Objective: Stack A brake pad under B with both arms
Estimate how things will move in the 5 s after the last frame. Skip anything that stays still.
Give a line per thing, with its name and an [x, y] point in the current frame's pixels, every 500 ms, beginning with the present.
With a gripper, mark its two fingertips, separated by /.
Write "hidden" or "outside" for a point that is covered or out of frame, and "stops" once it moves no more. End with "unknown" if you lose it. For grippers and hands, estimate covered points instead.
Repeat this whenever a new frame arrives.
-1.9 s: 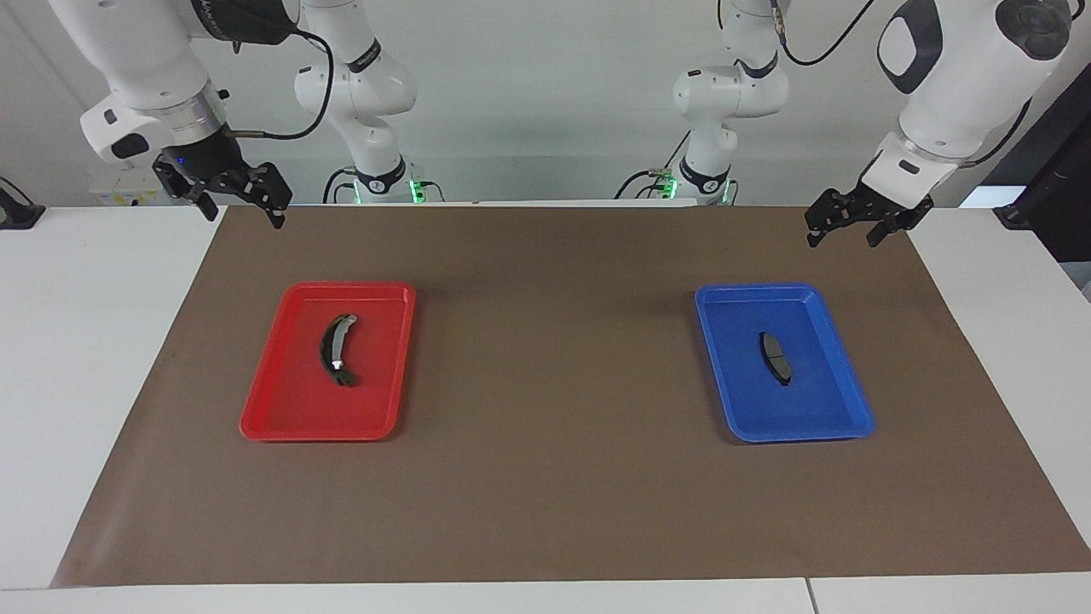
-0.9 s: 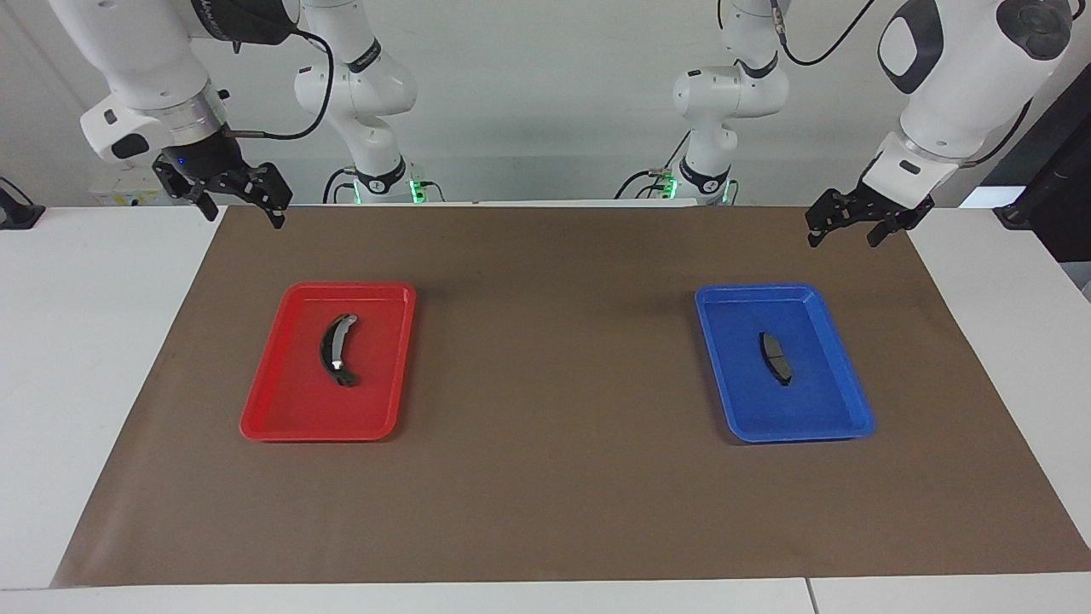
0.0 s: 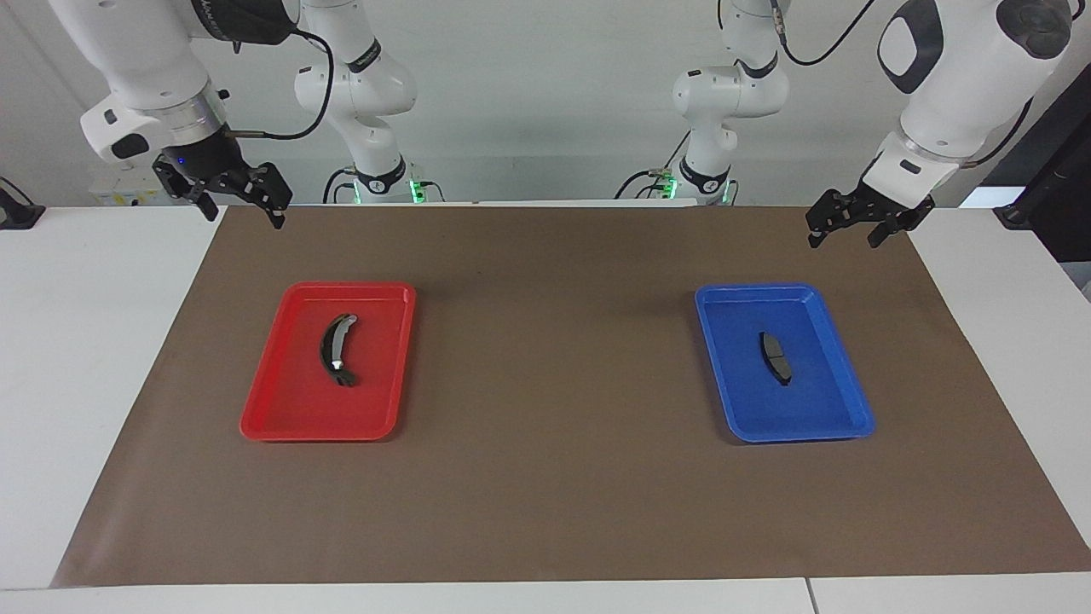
small dark brake pad: [776, 356] [776, 356] [776, 356] [776, 356] [776, 356] [780, 360] [680, 350] [605, 352] [586, 354] stops
robot's left gripper: [817, 243]/[873, 242] [800, 292]/[852, 291] [767, 343]/[812, 341] [754, 347]/[796, 344] [753, 349]/[787, 345] [767, 349]/[785, 347] [673, 337]/[692, 339] [588, 336]/[606, 338] [571, 340]/[602, 343] [671, 323]/[720, 323] [791, 297]/[843, 300]
robot's right gripper: [215, 216]/[277, 223] [215, 216]/[277, 223] [215, 216]/[277, 223] [215, 216]/[277, 223] [215, 216]/[277, 223] [215, 216]/[277, 223] [214, 216]/[275, 224] [212, 218]/[274, 226] [259, 289]/[313, 293] [312, 343]/[362, 344] [307, 349]/[354, 347]

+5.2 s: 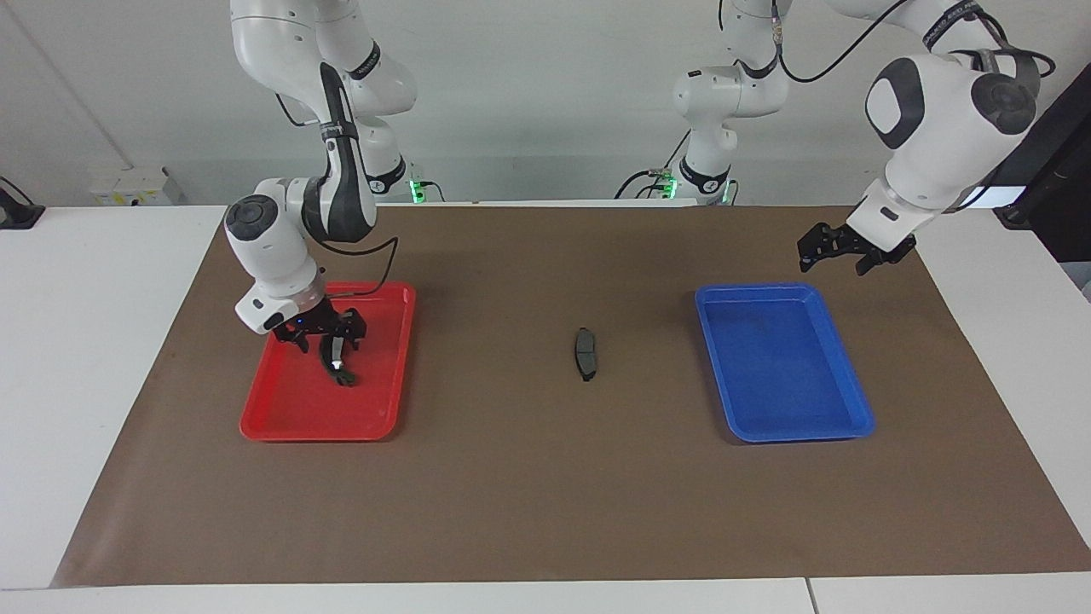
curved black and silver brake shoe: [338, 350] [338, 350] [338, 348] [368, 341] [466, 332] [543, 335] [576, 341] stops
robot's left gripper: [807, 268]/[859, 270] [817, 242]/[872, 244] [823, 247]/[879, 248] stops
robot's right gripper: [308, 350]/[354, 347] [316, 352]/[350, 349] [323, 350]/[344, 348] [337, 341]/[360, 338] [454, 329]/[476, 328] [532, 335]/[553, 334] [556, 339]/[577, 338] [559, 346]/[580, 344] [561, 345]/[581, 343] [561, 347]/[582, 346] [551, 345]/[592, 342]

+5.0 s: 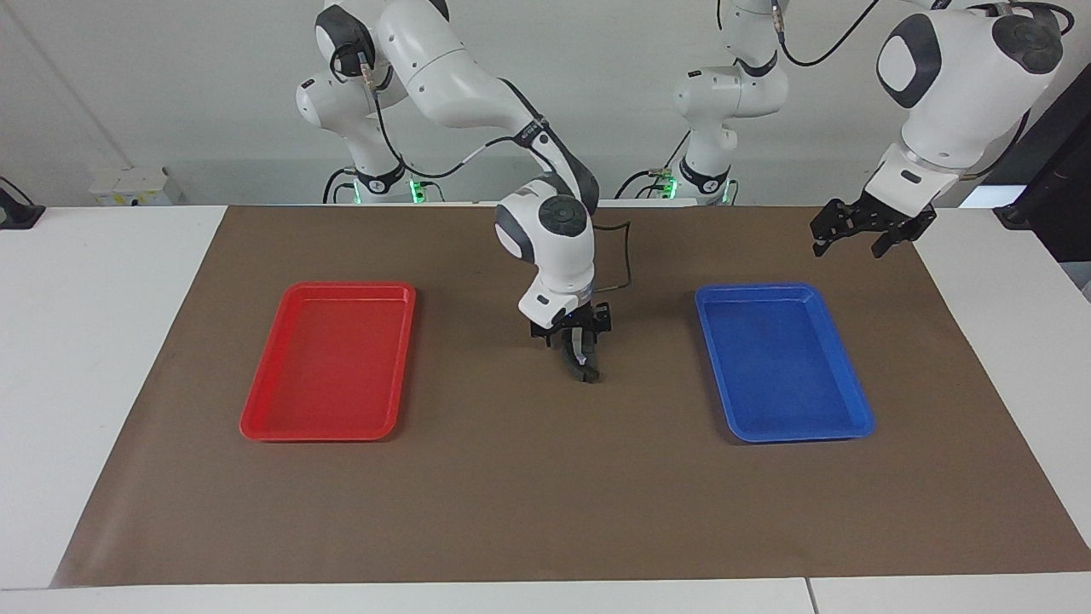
robot's right gripper: [551, 345]/[591, 342] [501, 338]/[551, 339] [326, 315]/[385, 320] [246, 239]/[308, 248] [223, 220]/[285, 228] [227, 221]/[288, 228] [221, 217]/[284, 222] stops

